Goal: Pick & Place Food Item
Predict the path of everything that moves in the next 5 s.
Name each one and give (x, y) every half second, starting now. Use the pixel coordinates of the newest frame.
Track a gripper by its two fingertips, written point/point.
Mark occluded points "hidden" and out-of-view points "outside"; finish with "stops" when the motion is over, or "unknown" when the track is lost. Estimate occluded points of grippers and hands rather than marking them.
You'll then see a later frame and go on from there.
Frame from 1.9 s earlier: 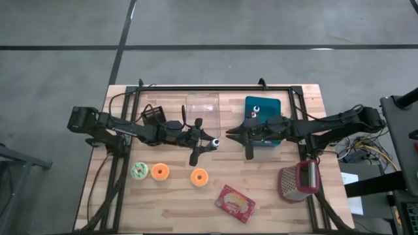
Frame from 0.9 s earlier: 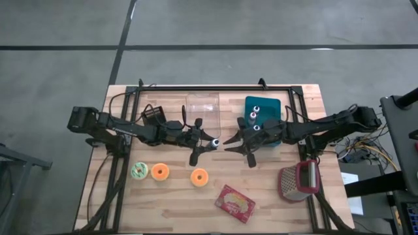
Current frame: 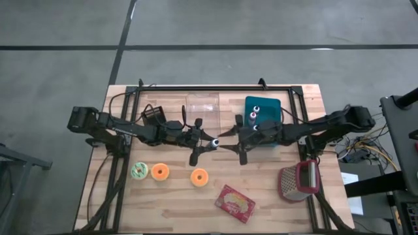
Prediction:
small dark bottle with white cap: (214, 144) (214, 144) (214, 144) (214, 144) (213, 144) (213, 145) (216, 143) (220, 140) (239, 128) (260, 112) (266, 112)
robot's right gripper: (219, 145)/(218, 137) (215, 146)/(215, 137) (215, 144)/(215, 139) (215, 142)/(215, 141) (215, 142)/(215, 141) (215, 143)/(215, 142) (215, 143)/(215, 141) (222, 136)/(222, 135) (243, 118)/(243, 117) (264, 105)/(265, 104) (268, 106)/(269, 106)

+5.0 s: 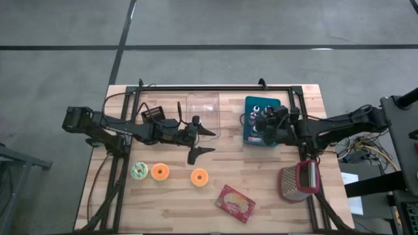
small dark bottle with white cap: (266, 112) (267, 115) (268, 118) (269, 121) (269, 121) (269, 121) hidden hidden hidden (268, 121) (268, 121)
robot's left gripper: (216, 136)/(215, 150) (216, 136)/(215, 150) (216, 136)/(215, 150) (216, 136)/(215, 150) (216, 136)/(215, 150) (216, 136)/(215, 150) (216, 136)/(215, 150) (214, 136)/(214, 151) (198, 130)/(197, 146) (193, 132)/(191, 147) (198, 140)/(196, 154)
robot's right gripper: (268, 106)/(269, 106) (269, 110)/(270, 109) (270, 113)/(271, 113) (269, 116)/(271, 115) (267, 116)/(272, 115) (265, 113)/(271, 112) (260, 101)/(265, 99) (245, 118)/(247, 115) (244, 155)/(244, 152) (252, 176)/(252, 173) (260, 192)/(261, 190)

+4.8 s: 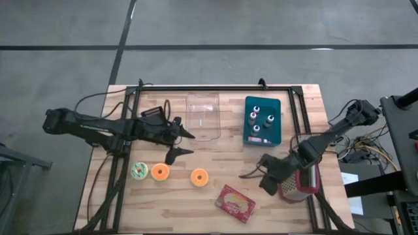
robot's right gripper: (260, 186)/(261, 184) (259, 199)/(260, 198) (254, 215)/(256, 213) (253, 215)/(255, 213) (252, 213)/(253, 211) (253, 209)/(255, 207) (252, 209)/(254, 206) (251, 208)/(256, 204) (251, 206)/(257, 204) (248, 208)/(254, 206) (246, 208)/(251, 204)

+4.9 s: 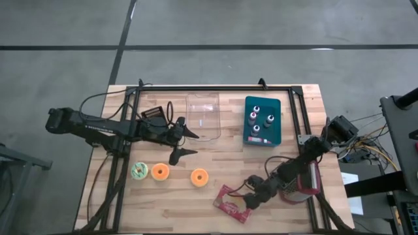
red snack packet: (234, 204) (232, 204) (232, 204) (232, 204) (233, 205) (232, 206) (231, 202) (231, 187) (237, 174) (235, 155) (235, 140)
robot's right gripper: (246, 207)/(252, 204) (246, 208)/(251, 205) (247, 208)/(252, 205) (249, 207)/(251, 206) (250, 207)/(250, 207) (250, 207)/(250, 207) (249, 203)/(249, 203) (245, 192)/(245, 192) (244, 179)/(244, 179) (242, 162)/(242, 162) (236, 143)/(236, 143)

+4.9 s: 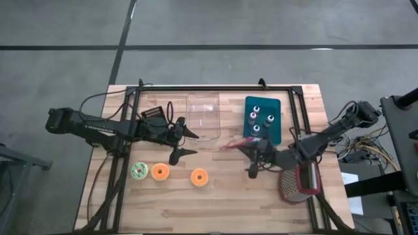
red snack packet: (236, 144) (230, 128) (223, 115) (211, 109) (205, 111) (206, 114) (207, 115) (206, 116) (206, 117) stops
robot's right gripper: (237, 147)/(237, 147) (231, 130)/(231, 130) (224, 119)/(224, 119) (211, 111)/(211, 111) (200, 113)/(200, 113) (206, 120)/(206, 120) (209, 124)/(209, 124) (209, 124)/(209, 124) (209, 127)/(209, 122) stops

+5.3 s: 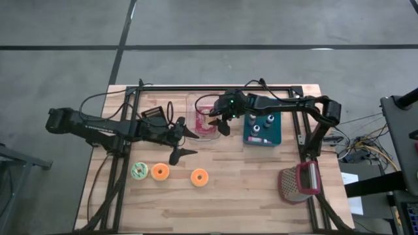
robot's right gripper: (208, 124)/(209, 117) (207, 135)/(206, 129) (207, 148)/(205, 142) (210, 147)/(209, 141) (225, 134)/(225, 127) (238, 130)/(238, 123) (241, 133)/(242, 126) (240, 131)/(241, 124) (241, 130)/(241, 124) (252, 131)/(253, 124) (254, 131)/(254, 125)

